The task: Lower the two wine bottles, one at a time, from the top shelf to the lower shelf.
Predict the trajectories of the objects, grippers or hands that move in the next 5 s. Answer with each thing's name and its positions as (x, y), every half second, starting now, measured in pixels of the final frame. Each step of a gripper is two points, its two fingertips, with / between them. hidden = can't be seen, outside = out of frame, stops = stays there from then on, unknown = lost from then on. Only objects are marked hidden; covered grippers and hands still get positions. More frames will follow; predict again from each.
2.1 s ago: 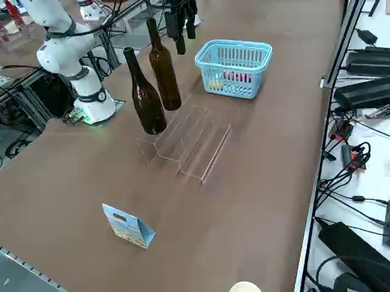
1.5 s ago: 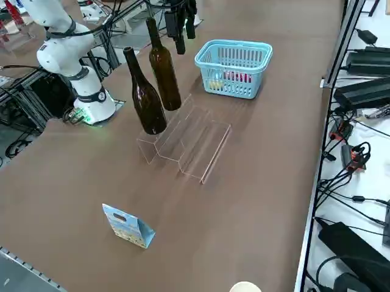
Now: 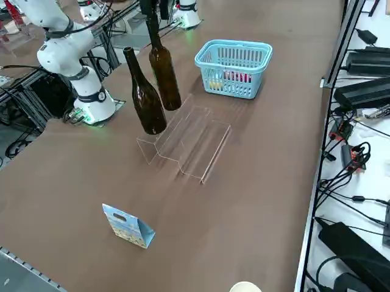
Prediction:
slim brown wine bottle: (165, 69) (165, 69) (165, 69) (165, 69) (165, 69) (165, 69) (165, 69) (165, 69) (169, 69) (173, 68) (177, 67)
gripper: (156, 32)/(166, 20) (153, 35)/(162, 24) (151, 36)/(159, 27) (150, 36)/(157, 28) (149, 36)/(156, 29) (149, 36)/(155, 29) (148, 37)/(154, 30) (148, 37)/(155, 29) (149, 37)/(155, 29) (150, 36)/(155, 31) (161, 30)/(166, 25)

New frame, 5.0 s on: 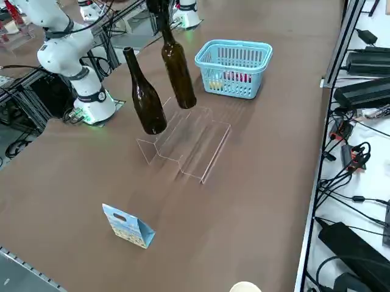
slim brown wine bottle: (177, 67) (192, 78) (208, 89) (214, 98) (212, 101) (211, 102) stops
gripper: (161, 30)/(166, 25) (190, 43)/(191, 38) (206, 62)/(206, 56) (208, 68)/(207, 62) (206, 77)/(206, 70) (206, 78)/(205, 71) (209, 73)/(207, 59) (197, 49)/(196, 36) (157, 40)/(163, 27) (126, 48)/(136, 34) (121, 60)/(130, 46)

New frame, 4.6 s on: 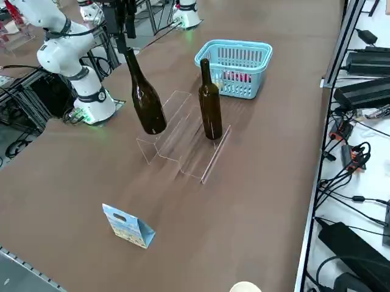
wide dark wine bottle: (146, 97) (146, 97) (146, 97) (146, 97) (146, 97) (147, 98) (152, 99) (158, 102) (173, 109) (188, 117) (196, 123)
gripper: (123, 52)/(133, 38) (122, 61)/(131, 48) (125, 66)/(133, 53) (126, 67)/(133, 55) (126, 67)/(133, 57) (128, 67)/(132, 60) (128, 67)/(132, 61) (143, 69)/(145, 63) (169, 81)/(168, 75) (183, 90)/(181, 84) (189, 96)/(186, 90)

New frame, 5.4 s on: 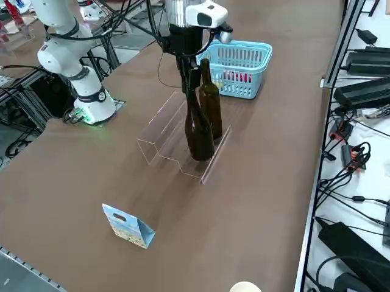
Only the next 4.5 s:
wide dark wine bottle: (199, 127) (199, 129) (199, 132) stops
gripper: (190, 101)/(187, 95) (192, 106)/(188, 100) (193, 110)/(189, 104) (194, 112)/(188, 102) (198, 106)/(189, 89) (196, 70)/(186, 55) (182, 30)/(182, 16) (176, 19)/(185, 6) (176, 25)/(187, 11) (174, 27)/(186, 13)

